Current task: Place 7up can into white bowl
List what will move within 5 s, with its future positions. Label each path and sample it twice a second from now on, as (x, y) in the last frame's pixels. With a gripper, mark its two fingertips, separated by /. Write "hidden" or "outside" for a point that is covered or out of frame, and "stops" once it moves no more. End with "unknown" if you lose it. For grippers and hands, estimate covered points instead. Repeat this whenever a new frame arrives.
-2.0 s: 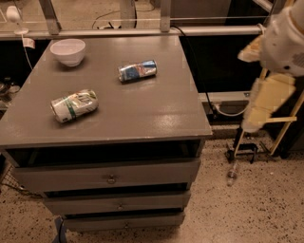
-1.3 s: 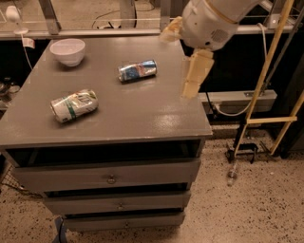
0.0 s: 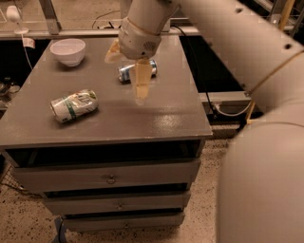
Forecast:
white and green 7up can: (75, 106) (75, 106) (75, 106) (75, 106) (75, 106) (75, 107) (81, 105) (91, 99) (106, 83) (106, 80) (106, 64)
robot gripper: (106, 61)/(140, 103) (98, 65)/(131, 105) (90, 69)/(122, 107) (83, 75)/(113, 109) (77, 87)/(102, 113) (75, 95)/(92, 115) (83, 95)/(95, 112) (93, 89)/(105, 106) (106, 74)/(119, 91) (105, 70)/(118, 88) (105, 55)/(118, 71)

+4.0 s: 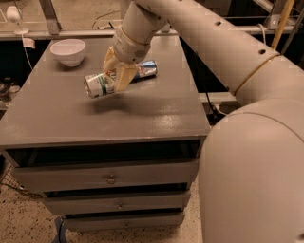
white and green 7up can: (106, 83) (106, 80) (106, 64) (106, 42) (101, 33) (94, 31) (86, 28) (79, 28) (73, 31) (71, 33) (72, 35)
robot gripper: (106, 74)/(119, 91) (105, 70)/(118, 88) (105, 55)/(118, 71) (105, 32)/(119, 49) (101, 24)/(114, 41) (94, 22)/(107, 39) (86, 20)/(100, 37) (79, 19)/(92, 38) (73, 21)/(86, 40) (71, 24)/(84, 42) (73, 26)/(84, 44)

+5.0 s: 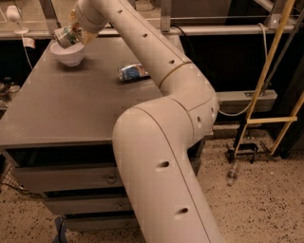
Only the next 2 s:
white and green 7up can: (72, 35) (73, 35) (71, 38) (69, 42) (67, 46)
robot gripper: (73, 26)/(84, 44) (73, 26)/(84, 44) (70, 22)/(87, 48) (66, 15)/(90, 54) (62, 8)/(94, 59)

